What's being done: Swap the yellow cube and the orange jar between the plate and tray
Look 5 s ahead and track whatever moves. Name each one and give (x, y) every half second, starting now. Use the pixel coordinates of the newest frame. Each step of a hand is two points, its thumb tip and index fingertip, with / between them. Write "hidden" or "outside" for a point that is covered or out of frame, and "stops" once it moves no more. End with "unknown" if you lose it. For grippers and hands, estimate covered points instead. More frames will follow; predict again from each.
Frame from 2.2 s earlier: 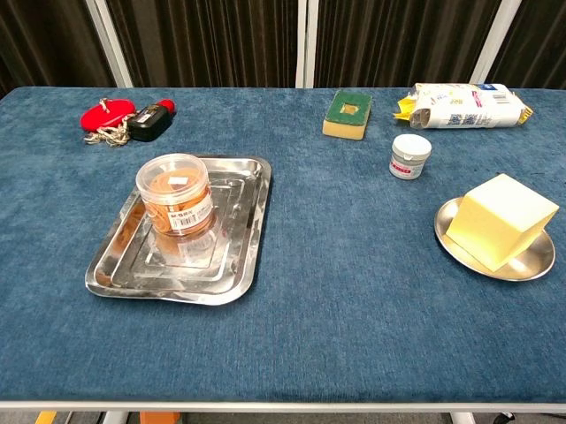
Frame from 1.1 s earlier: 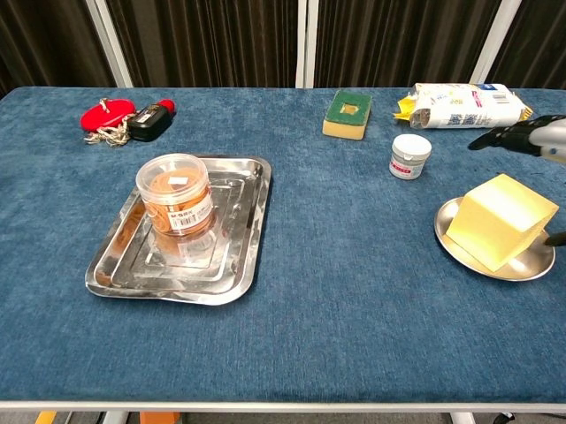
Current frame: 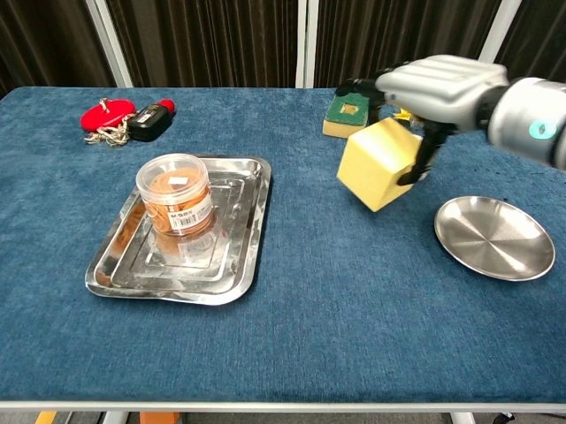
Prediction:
yellow sponge cube: (381, 163) (349, 170) stops
clear jar of orange rubber bands: (175, 194) (175, 194) (175, 194) (175, 194) (179, 194) (228, 200) (317, 228) (351, 249) (346, 251) (341, 256) (341, 256)
left robot hand: outside outside outside (141, 216)/(203, 125) (171, 220)/(218, 157) (227, 228)/(267, 182) (313, 262)/(360, 211) (347, 286)/(402, 231) (306, 237)/(368, 170) (268, 186)/(333, 111) (287, 174)/(350, 111)
right robot hand: (399, 182)/(337, 93) (365, 185)/(310, 107) (420, 114)/(375, 9) outside outside outside outside outside outside outside outside

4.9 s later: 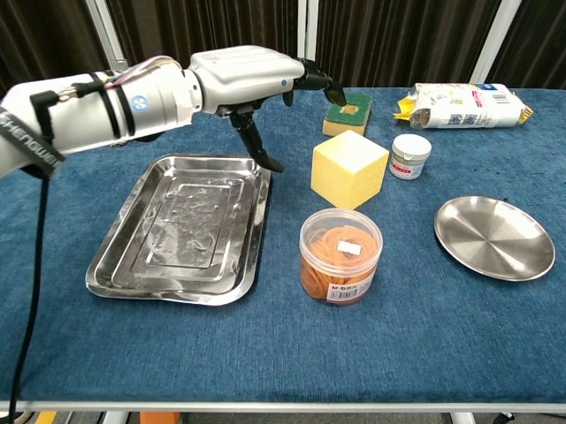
yellow sponge cube: (349, 170) (349, 170) (349, 170) (348, 163) (286, 130) (210, 156) (185, 186) (185, 193) stops
left robot hand: (282, 169)/(343, 104) (306, 185)/(376, 127) (320, 191)/(392, 140) (326, 184)/(387, 142) (274, 146)/(324, 99) (201, 174)/(247, 123) (168, 198)/(221, 129) (160, 198)/(220, 110) outside outside outside
right robot hand: outside outside outside outside outside outside outside outside outside (419, 278)/(325, 182) (363, 285)/(294, 216)

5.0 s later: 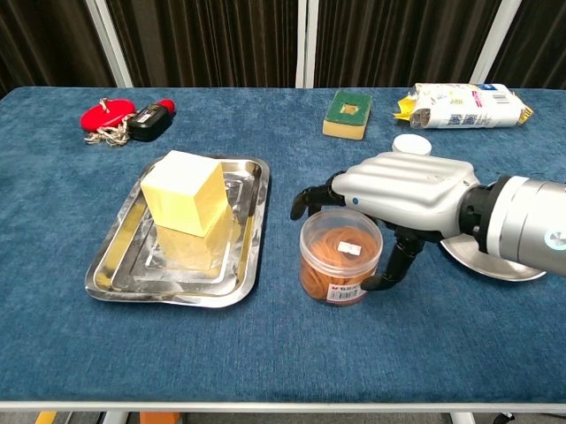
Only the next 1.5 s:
clear jar of orange rubber bands: (341, 256) (361, 208) (500, 189) (504, 224)
right robot hand: (363, 285)/(294, 216) (381, 237)/(322, 169) (512, 214)/(468, 150) (519, 247)/(471, 184)

